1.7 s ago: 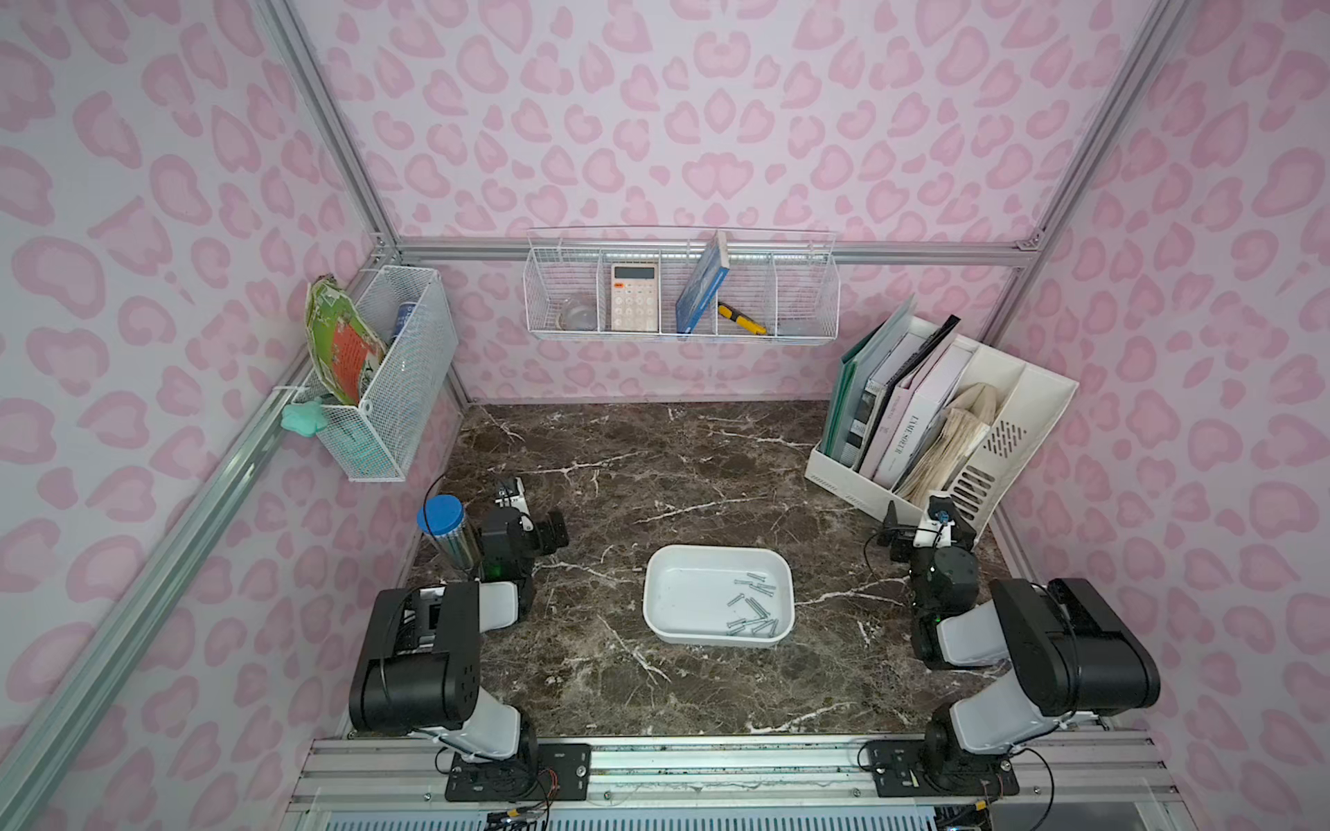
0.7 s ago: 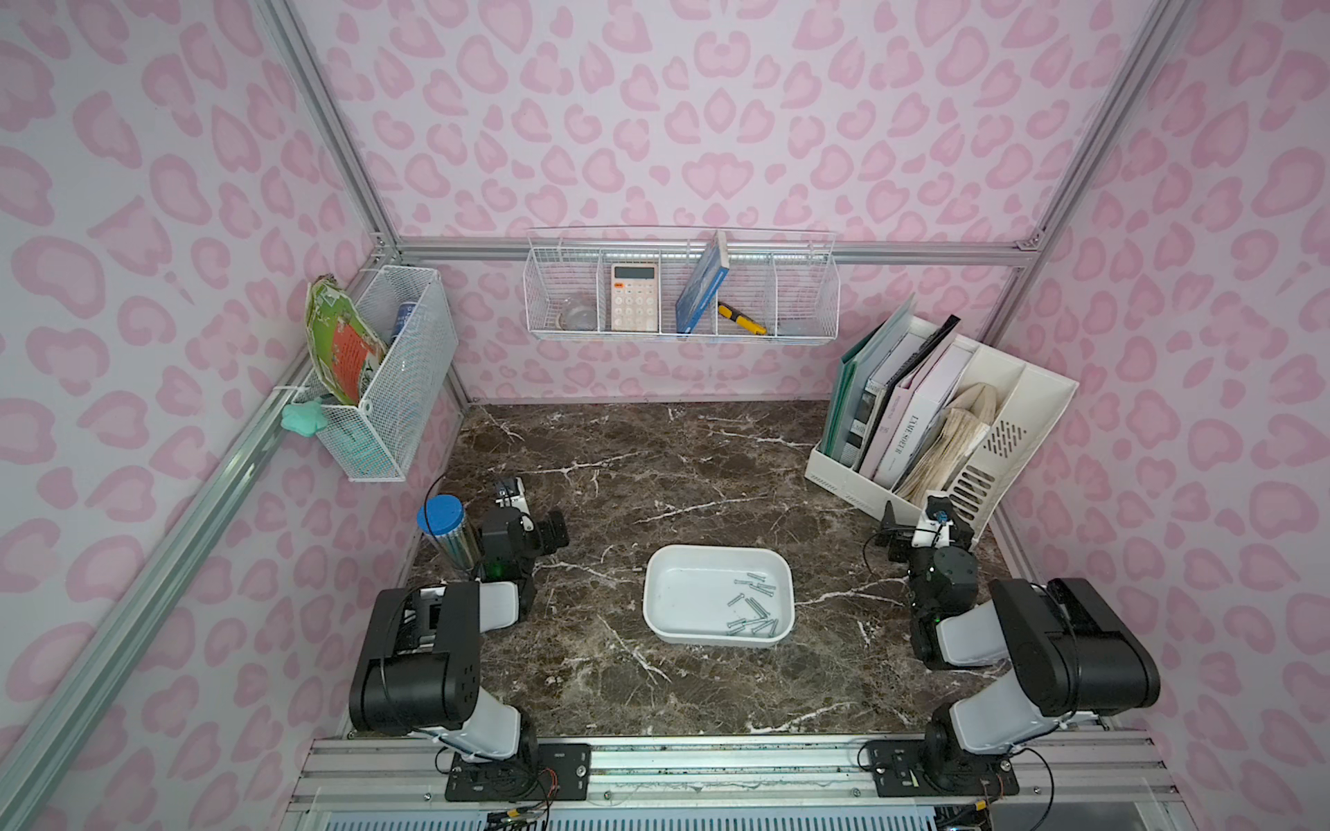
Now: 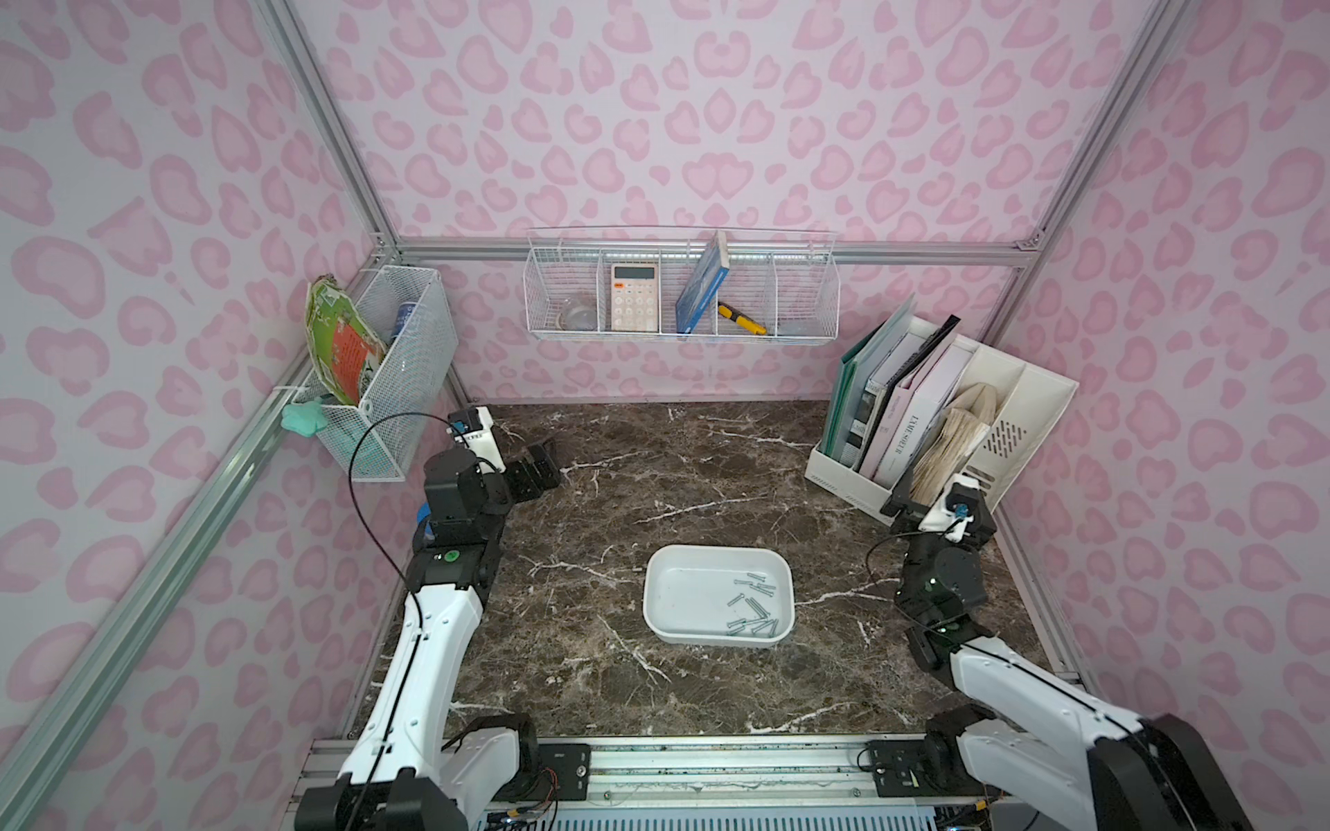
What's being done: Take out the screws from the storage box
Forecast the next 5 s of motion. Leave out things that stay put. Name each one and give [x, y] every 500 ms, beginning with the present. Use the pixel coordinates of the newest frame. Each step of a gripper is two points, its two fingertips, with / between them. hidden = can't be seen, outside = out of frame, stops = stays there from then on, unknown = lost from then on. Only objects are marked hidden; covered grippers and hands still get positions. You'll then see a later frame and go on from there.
robot's left gripper: [503, 452]/[553, 441] [519, 475]/[564, 454] [608, 501]/[650, 492] [616, 521]/[659, 512] [625, 531]/[667, 523] [626, 532]/[668, 525] [625, 539]/[668, 531] [622, 540]/[665, 532] [622, 540]/[666, 532] [625, 543]/[668, 536] [627, 548]/[670, 543]
robot's right gripper: [911, 472]/[974, 492] [919, 464]/[968, 477] [756, 553]/[778, 537] [742, 584]/[754, 573] [740, 585]/[747, 577] [736, 583]/[741, 577] [732, 584]/[738, 578] [730, 578]/[731, 577] [715, 565]/[716, 564] [740, 576]/[748, 570] [750, 579]/[759, 572]

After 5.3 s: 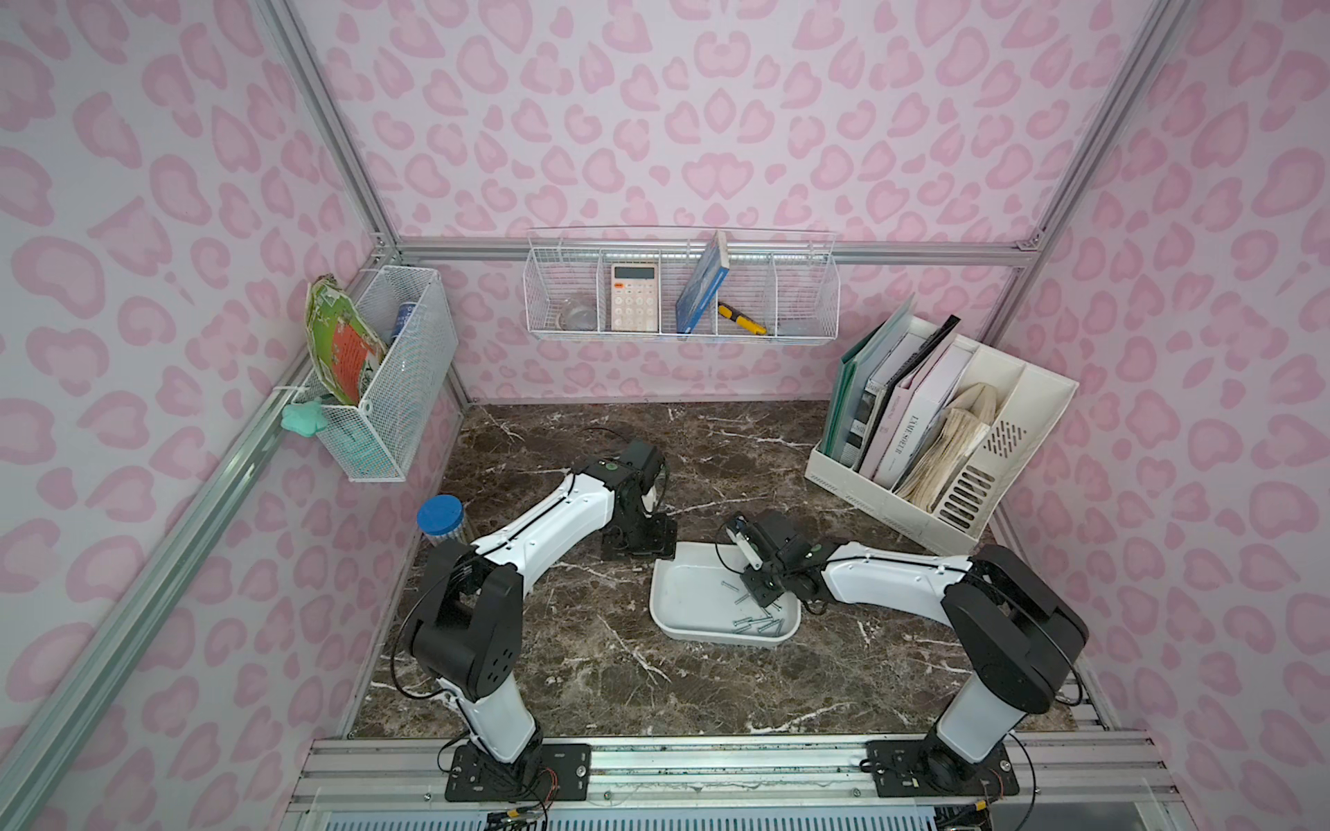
white storage box: [725, 592] [725, 592] [717, 590] [703, 583] stops
silver screw: [731, 586] [738, 588] [736, 594] [719, 585] [701, 573] [684, 570] [674, 577] [666, 593] [663, 599] [667, 591] [671, 582]
robot's left gripper: [635, 557]/[675, 555] [641, 562]/[669, 562] [633, 560]/[657, 560] [615, 554]/[642, 552] [614, 549]/[645, 547] [617, 548]/[651, 544] [619, 546]/[654, 542] [615, 539]/[651, 535] [609, 534]/[646, 529] stops
robot's right gripper: [751, 577]/[760, 570] [747, 570]/[757, 563] [750, 572]/[760, 564] [735, 560]/[744, 553] [731, 567]/[739, 560] [734, 571]/[741, 565] [730, 568]/[737, 562] [718, 567]/[726, 560] stops

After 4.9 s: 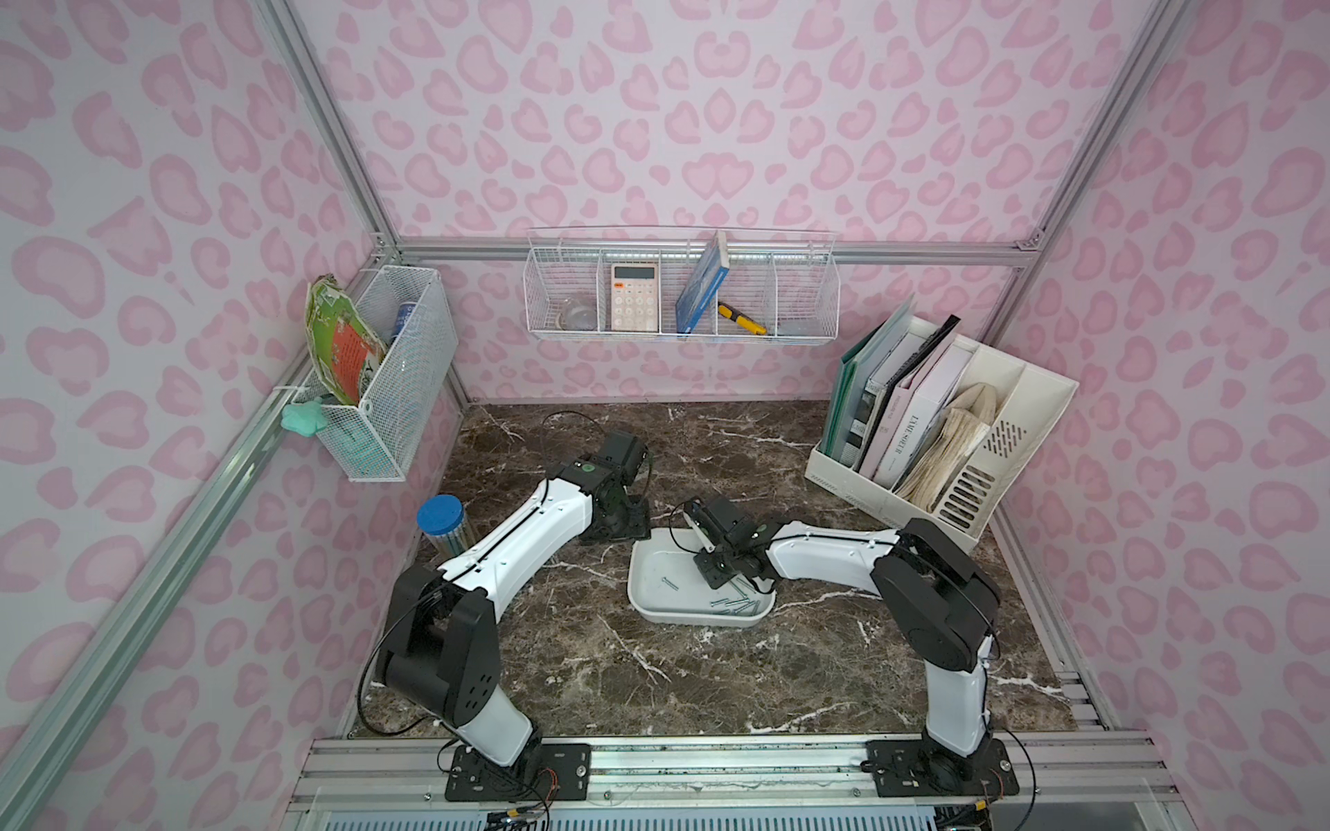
robot's left gripper: [607, 532]/[644, 528] [608, 533]/[644, 528] [622, 533]/[657, 528] [643, 535]/[678, 532] [642, 534]/[677, 532] [638, 533]/[674, 531] [622, 525]/[663, 524] [628, 528]/[669, 528] [630, 529]/[679, 527] [620, 524]/[671, 522] [613, 520]/[664, 517]
robot's right gripper: [709, 565]/[716, 560] [709, 564]/[711, 562] [704, 547]/[705, 546] [781, 517]/[783, 517] [804, 555]/[806, 554] [810, 568]/[814, 567] [803, 546]/[819, 543] [735, 556]/[744, 548] [738, 565]/[744, 560] stops

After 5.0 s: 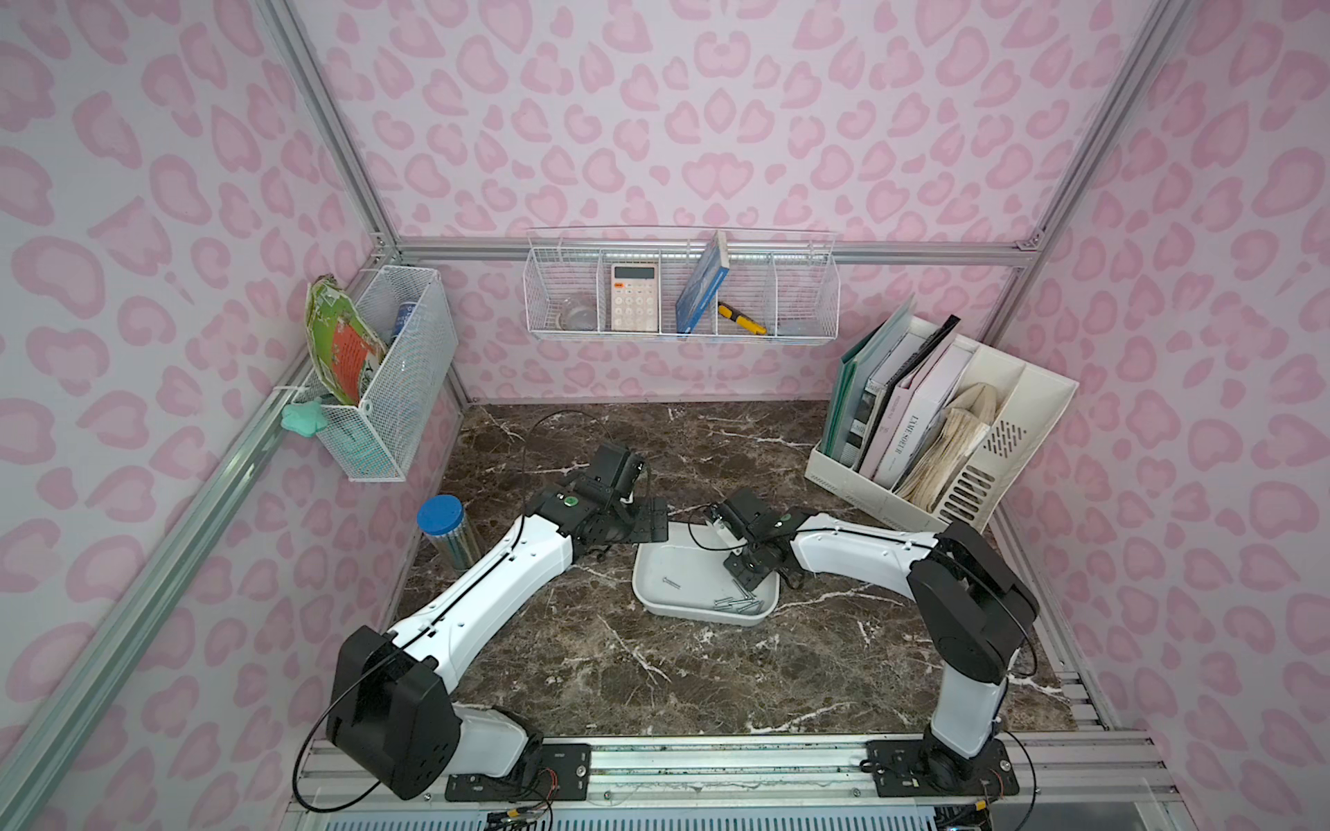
robot's right gripper: [741, 565]/[747, 560] [740, 567]/[746, 560] [738, 566]/[742, 561] [726, 561]/[729, 558] [737, 555]/[742, 550] [744, 562]/[748, 557] [743, 568]/[748, 563] [743, 566]/[747, 560] [728, 560]/[729, 558] [720, 544]/[722, 543] [731, 562]/[741, 552]

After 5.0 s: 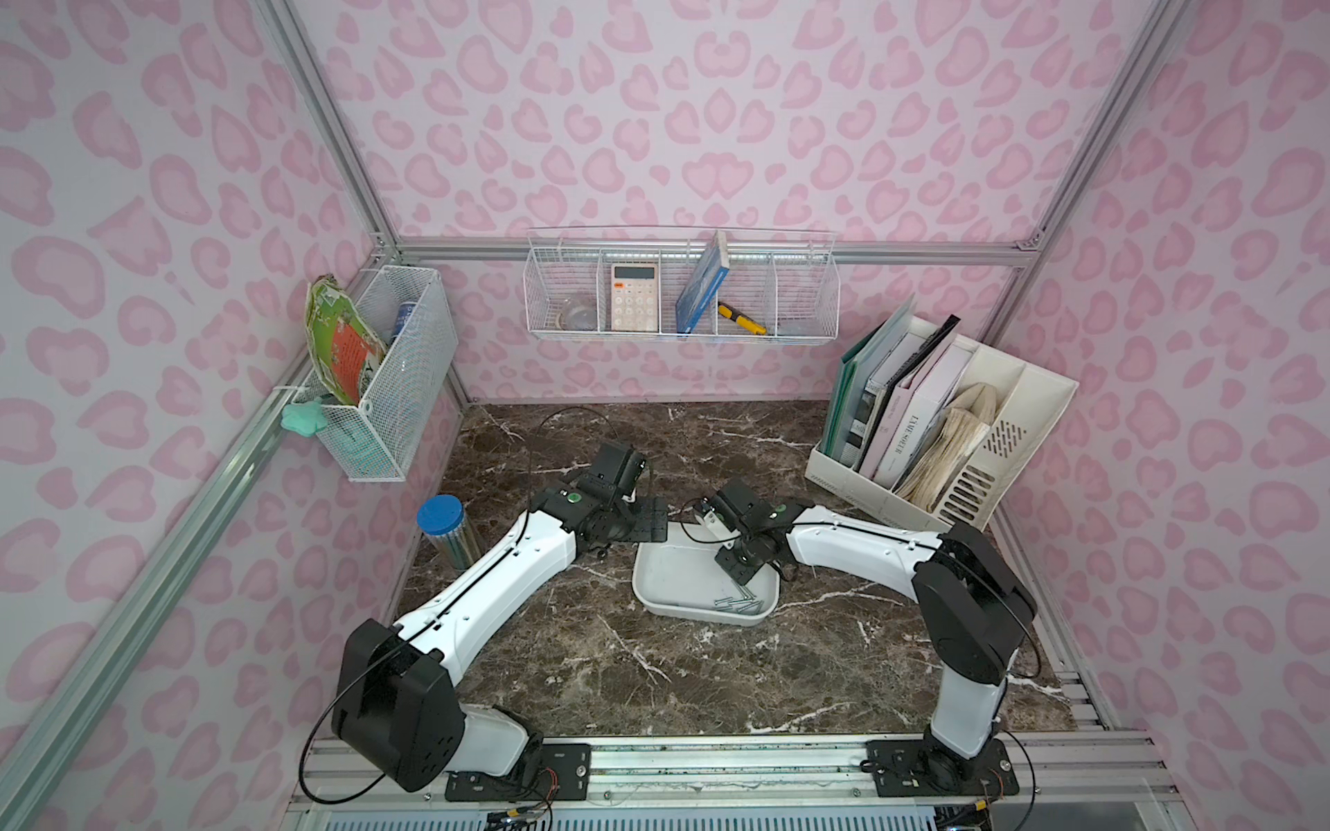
robot's left gripper: [614, 518]/[665, 518] [616, 519]/[667, 519] [617, 519]/[667, 520] [618, 519]/[667, 520] [618, 519]/[668, 520] [616, 522]/[666, 523] [615, 521]/[665, 522] [605, 517]/[656, 518] [625, 520]/[674, 521] [635, 529]/[681, 529] [631, 546]/[676, 548]
robot's right gripper: [731, 562]/[740, 552] [735, 560]/[741, 551] [734, 567]/[740, 558] [730, 563]/[735, 556] [727, 560]/[730, 556] [719, 560]/[723, 554] [717, 560]/[719, 558] [726, 556]/[727, 554] [766, 524]/[768, 523] [811, 549]/[814, 549] [824, 564]/[827, 564]

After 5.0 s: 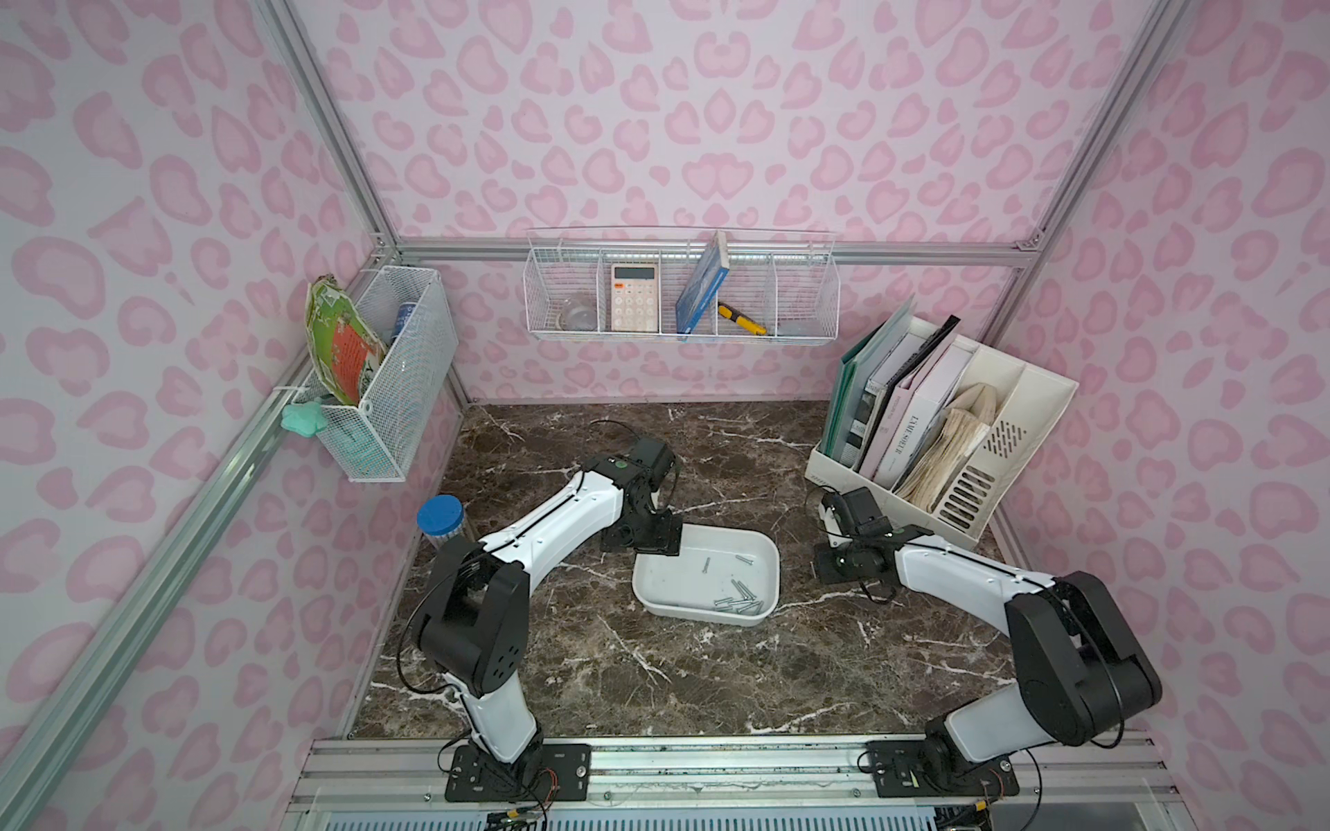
robot's left gripper: [631, 547]/[676, 548] [622, 548]/[672, 551] [612, 539]/[664, 540] [600, 524]/[653, 519] [609, 522]/[659, 514] [612, 530]/[661, 522] [611, 533]/[661, 525] [610, 533]/[660, 525] [613, 533]/[663, 527] [617, 535]/[667, 530] [621, 545]/[671, 540]
robot's right gripper: [824, 564]/[827, 564] [821, 568]/[827, 568] [816, 547]/[825, 546] [729, 552]/[742, 541] [738, 563]/[747, 556] [737, 558]/[746, 551] [739, 560]/[746, 554] [739, 560]/[743, 557] [734, 557]/[737, 555] [739, 543]/[742, 542] [788, 524]/[791, 523]

